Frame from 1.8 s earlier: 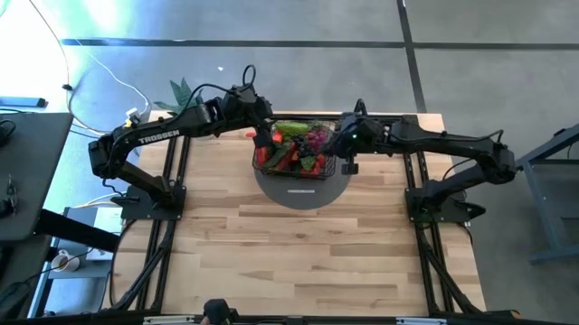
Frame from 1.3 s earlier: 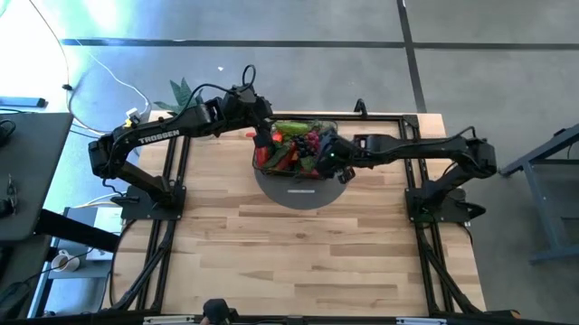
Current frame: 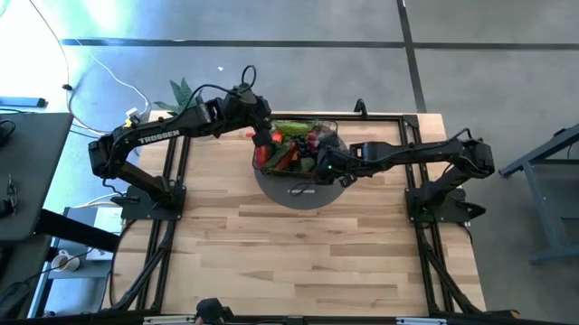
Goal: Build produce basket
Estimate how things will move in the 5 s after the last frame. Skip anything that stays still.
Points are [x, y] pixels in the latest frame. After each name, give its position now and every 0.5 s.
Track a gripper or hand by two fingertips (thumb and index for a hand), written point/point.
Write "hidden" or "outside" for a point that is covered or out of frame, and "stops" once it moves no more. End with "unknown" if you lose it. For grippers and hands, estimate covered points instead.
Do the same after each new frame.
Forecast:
orange carrot: [261, 135] [261, 136] [261, 136] [261, 136] [261, 136] [261, 136] [262, 136] [264, 135] [268, 134] [272, 134] [273, 134]
hand on the left: [202, 320]/[197, 317] [194, 319]/[189, 316] [186, 318]/[181, 315] [183, 317]/[176, 313] [184, 315]/[178, 310] [186, 313]/[181, 308] [190, 311]/[185, 306] [196, 312]/[194, 305] [201, 315]/[200, 306] [204, 316]/[204, 308] [205, 317]/[206, 309]
robot's left gripper: [267, 104]/[272, 118] [247, 113]/[254, 125] [238, 126]/[245, 137] [242, 131]/[245, 143] [241, 133]/[242, 145] [242, 134]/[244, 145] [245, 136]/[247, 148] [251, 132]/[253, 141] [258, 136]/[258, 138] stops
robot's right gripper: [329, 161]/[323, 150] [335, 152]/[335, 139] [330, 141]/[336, 128] [328, 137]/[335, 125] [328, 137]/[336, 125] [328, 137]/[336, 125] [327, 137]/[335, 125] [326, 136]/[334, 124] [325, 136]/[333, 124] [302, 126]/[311, 117] [278, 128]/[287, 119]

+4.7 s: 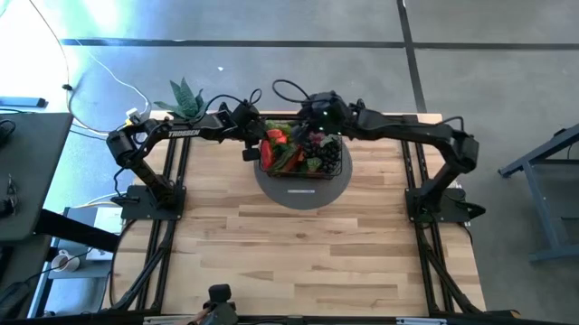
orange carrot: [273, 134] [273, 134] [274, 133] [274, 132] [275, 131] [275, 131] [280, 127] [286, 122] [289, 129] [291, 138] [287, 148]
hand on the left: [205, 317]/[206, 309] [205, 317]/[206, 309] [205, 317]/[206, 309] [205, 317]/[206, 309] [209, 313]/[205, 305] [208, 313]/[201, 305] [207, 313]/[200, 305] [206, 313]/[199, 305] [196, 319]/[188, 312] outside outside
robot's left gripper: [261, 135]/[261, 137] [261, 135]/[261, 137] [261, 135]/[261, 137] [261, 135]/[261, 137] [260, 133]/[260, 136] [255, 133]/[257, 142] [254, 132]/[255, 141] [253, 131]/[255, 140] [248, 127]/[251, 136] [242, 130]/[246, 139] [243, 132]/[248, 141]
robot's right gripper: [289, 123]/[298, 114] [276, 132]/[285, 122] [271, 136]/[280, 128] [272, 134]/[276, 131] [273, 133]/[276, 131] [274, 132]/[277, 130] [282, 130]/[285, 128] [290, 124]/[294, 122] [294, 128]/[296, 125] [300, 137]/[301, 133] [294, 146]/[294, 142]

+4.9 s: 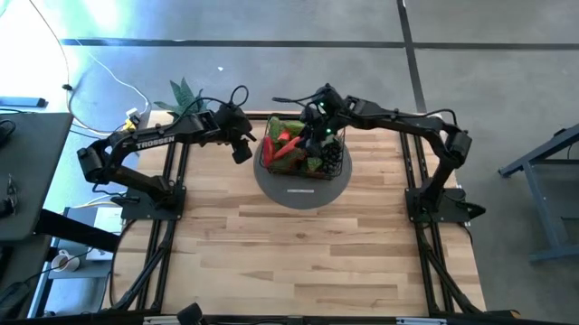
robot's left gripper: [243, 132]/[248, 141] [243, 132]/[248, 141] [246, 135]/[250, 143] [254, 140]/[258, 148] [245, 148]/[249, 156] [238, 153]/[242, 160] [235, 154]/[238, 162] [236, 154]/[238, 160] [231, 154]/[233, 159] [223, 152]/[225, 157] [223, 151]/[226, 155]
robot's right gripper: [295, 144]/[295, 141] [293, 145]/[294, 137] [294, 141]/[298, 131] [289, 137]/[293, 127] [290, 124]/[292, 113] [324, 109]/[324, 95] [381, 114]/[381, 97] [415, 118]/[416, 103] [417, 135]/[416, 122] [427, 142]/[426, 129] [405, 147]/[405, 135]

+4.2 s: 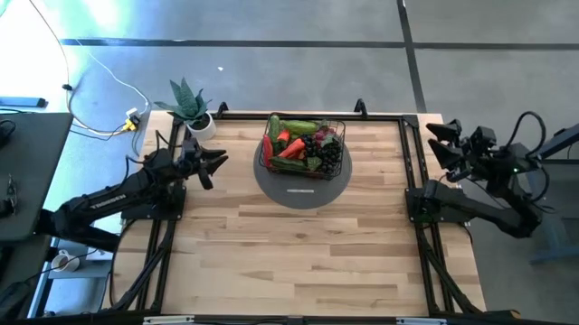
robot's right gripper: [425, 138]/[424, 125] [423, 144]/[422, 130] [392, 152]/[392, 140] [374, 158]/[378, 147] [370, 166]/[373, 155] [365, 169]/[368, 160] stops

